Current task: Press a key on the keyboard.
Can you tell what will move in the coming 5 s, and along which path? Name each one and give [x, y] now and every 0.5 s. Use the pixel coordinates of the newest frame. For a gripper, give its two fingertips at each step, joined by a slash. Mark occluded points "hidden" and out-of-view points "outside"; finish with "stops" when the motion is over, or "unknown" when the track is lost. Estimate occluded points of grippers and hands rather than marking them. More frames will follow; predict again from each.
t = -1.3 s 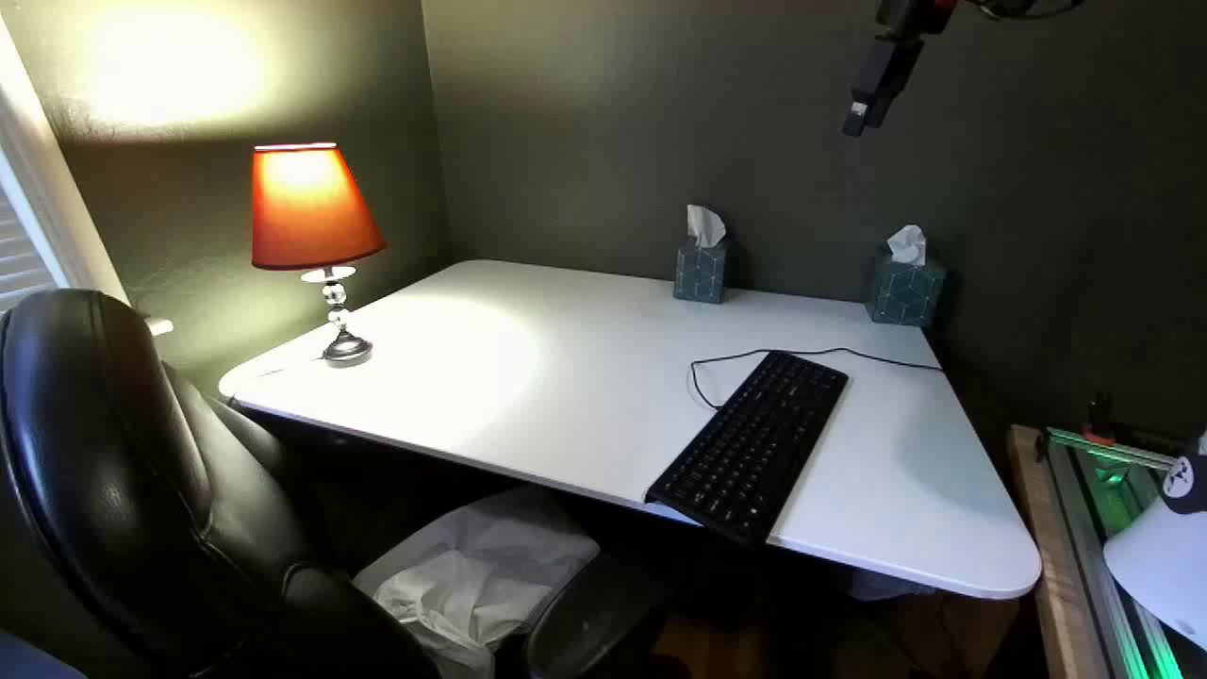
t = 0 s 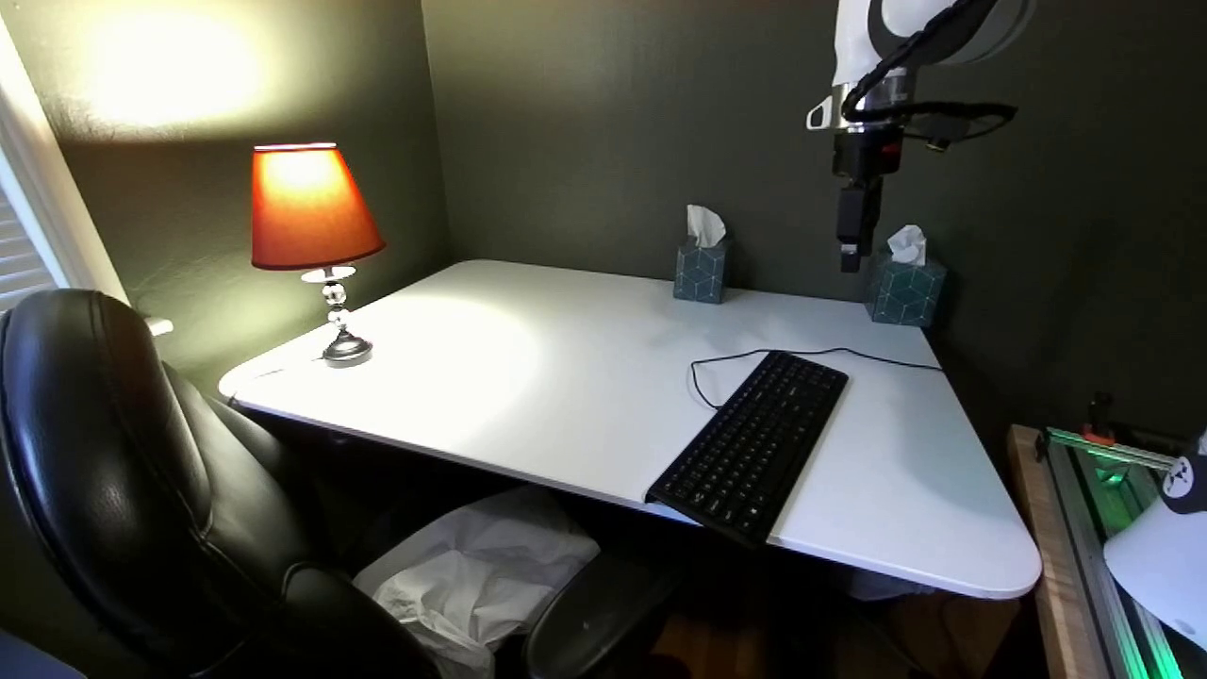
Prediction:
gripper: [861, 256]/[851, 272] [847, 299]/[837, 318] [826, 326]/[816, 348] [805, 350]/[798, 364] [794, 368]/[794, 369] [794, 368]/[793, 369] [789, 373]/[789, 373] [784, 375]/[784, 375] [780, 377]/[779, 377] stops

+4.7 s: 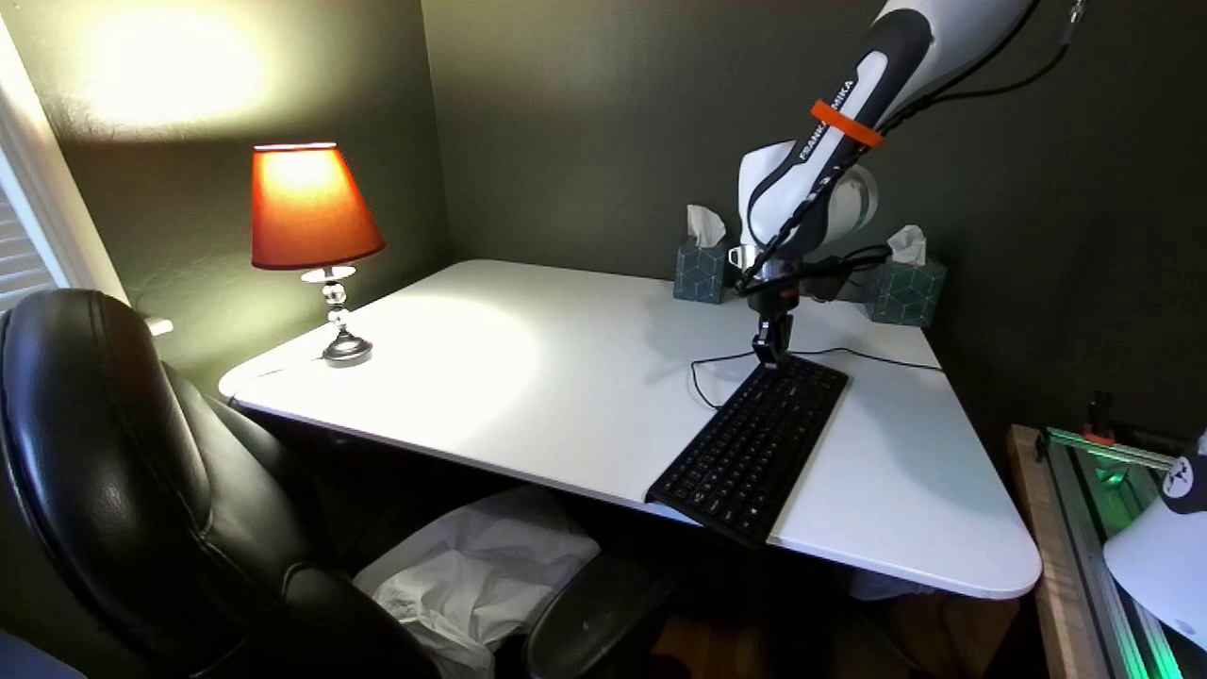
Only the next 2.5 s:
gripper: [774, 379]/[774, 380] [774, 382]/[773, 383] [774, 382]/[773, 383] [772, 379]/[772, 380] [770, 363]/[765, 370] [774, 342]/[761, 361]

